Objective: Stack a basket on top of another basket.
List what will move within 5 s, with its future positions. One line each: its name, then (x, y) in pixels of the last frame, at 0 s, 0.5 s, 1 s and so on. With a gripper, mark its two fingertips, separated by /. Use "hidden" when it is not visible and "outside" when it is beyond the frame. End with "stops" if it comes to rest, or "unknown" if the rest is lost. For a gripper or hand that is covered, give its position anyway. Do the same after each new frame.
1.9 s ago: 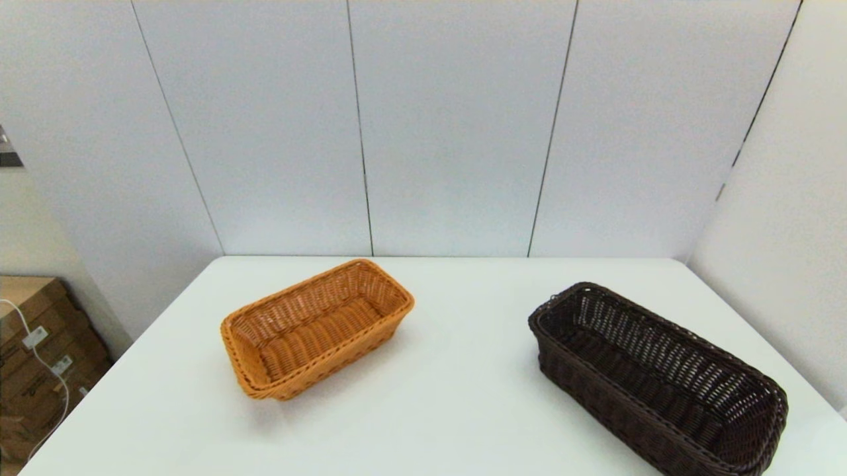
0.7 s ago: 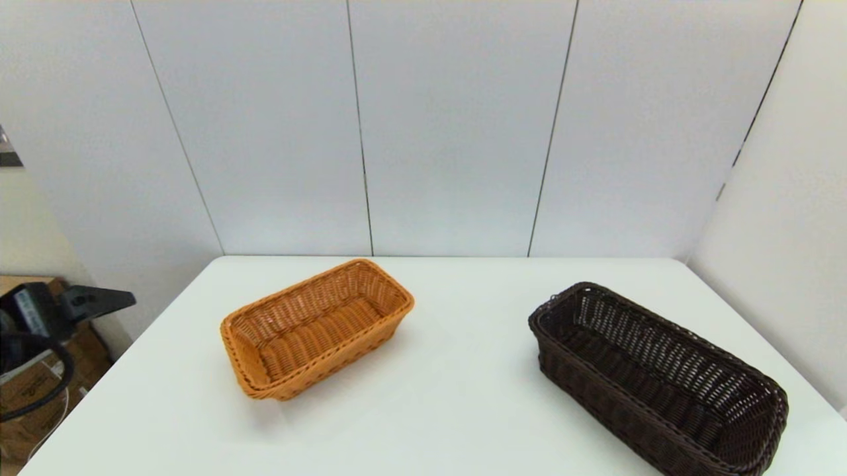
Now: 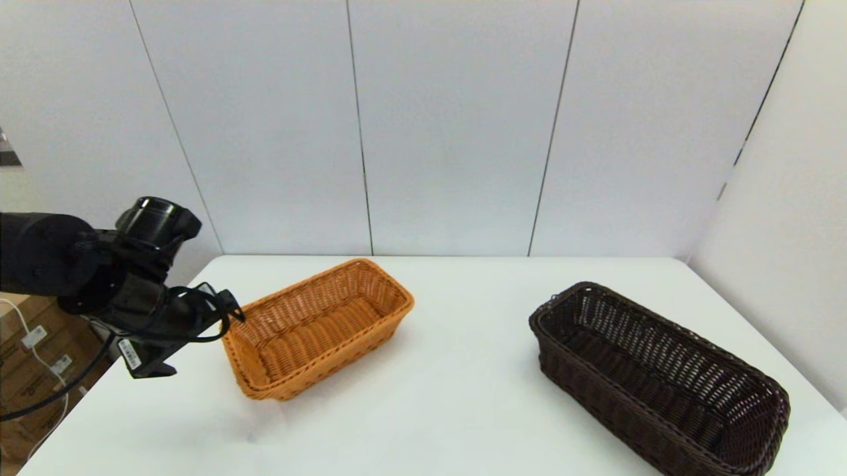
orange wicker basket: (318, 331) (318, 331) (318, 331) (318, 331) (327, 314) (343, 303) (378, 325) (414, 366) (420, 384) (421, 394) (423, 395)
robot's left gripper: (183, 363)/(244, 315) (219, 377)/(273, 334) (233, 396)/(285, 354) (245, 384)/(273, 361) (267, 358)/(273, 352) (273, 322)/(279, 315) (291, 357)/(299, 351) (325, 378)/(333, 375) (327, 393)/(335, 391) (331, 397)/(339, 395) (334, 399)/(342, 396)

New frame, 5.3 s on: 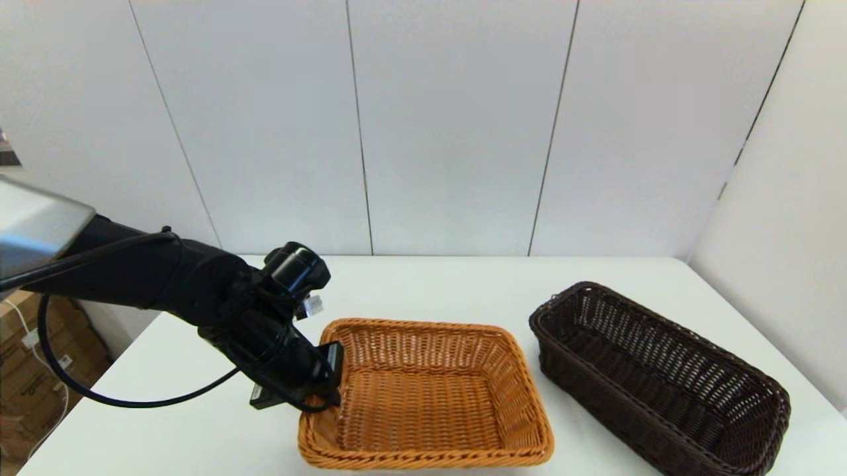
robot's left gripper: (335, 401)/(343, 399) (320, 407)/(358, 396) (301, 388)/(355, 373) (255, 370)/(321, 351) (158, 396)/(245, 379) (38, 450)/(139, 436) outside outside outside outside outside

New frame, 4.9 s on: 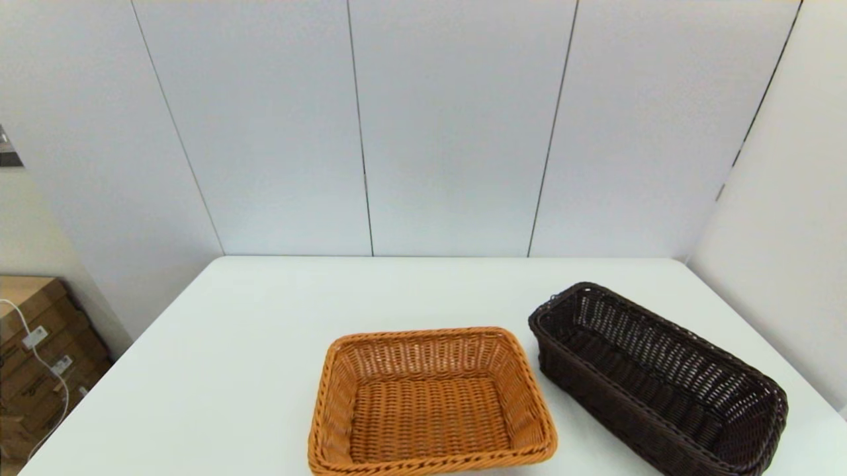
dark brown wicker basket: (659, 382) (659, 382) (659, 382) (659, 382) (659, 382) (659, 382) (659, 382) (659, 382) (649, 378) (637, 368) (656, 354)
robot's right gripper: outside outside outside outside outside (768, 399)/outside (691, 414)/outside (680, 420)/outside (687, 426)/(734, 469) (698, 432)/(707, 440) (714, 416)/(722, 426)

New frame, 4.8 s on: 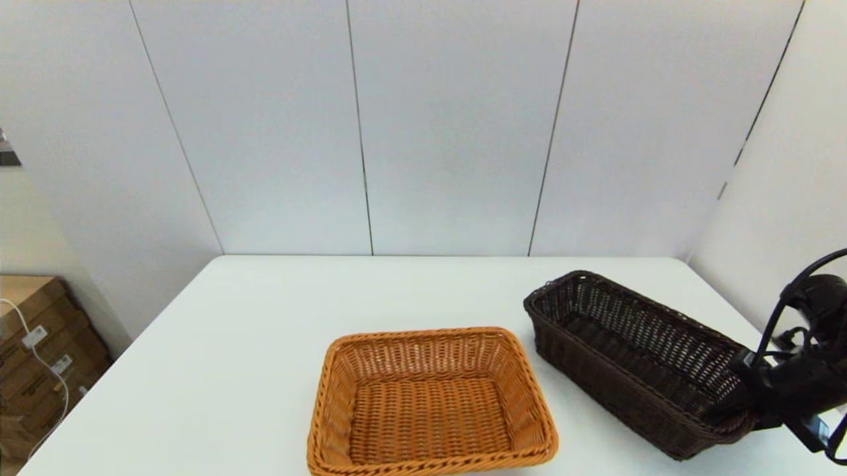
dark brown wicker basket: (644, 365) (674, 336) (666, 342) (641, 350) (561, 359) (518, 351) (476, 343) (445, 355) (431, 371) (425, 369) (421, 364)
robot's right gripper: (708, 426)/(716, 435) (731, 402)/(738, 412) (758, 406)/(765, 417) (747, 417)/(757, 426) (668, 404)/(679, 411) (603, 387)/(614, 392) (574, 373)/(583, 377) (545, 375)/(554, 378) (530, 392)/(539, 394) (522, 382)/(530, 385) (519, 385)/(528, 388)

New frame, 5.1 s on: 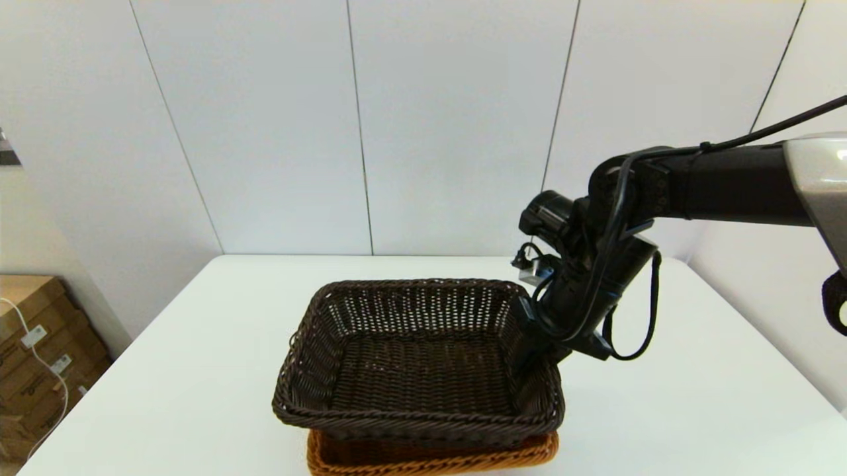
robot's right gripper: (516, 383)/(525, 386) (516, 385)/(525, 388) (503, 383)/(540, 393) (499, 362)/(554, 379) (522, 333)/(584, 355) (670, 351)/(730, 383) outside outside outside outside outside

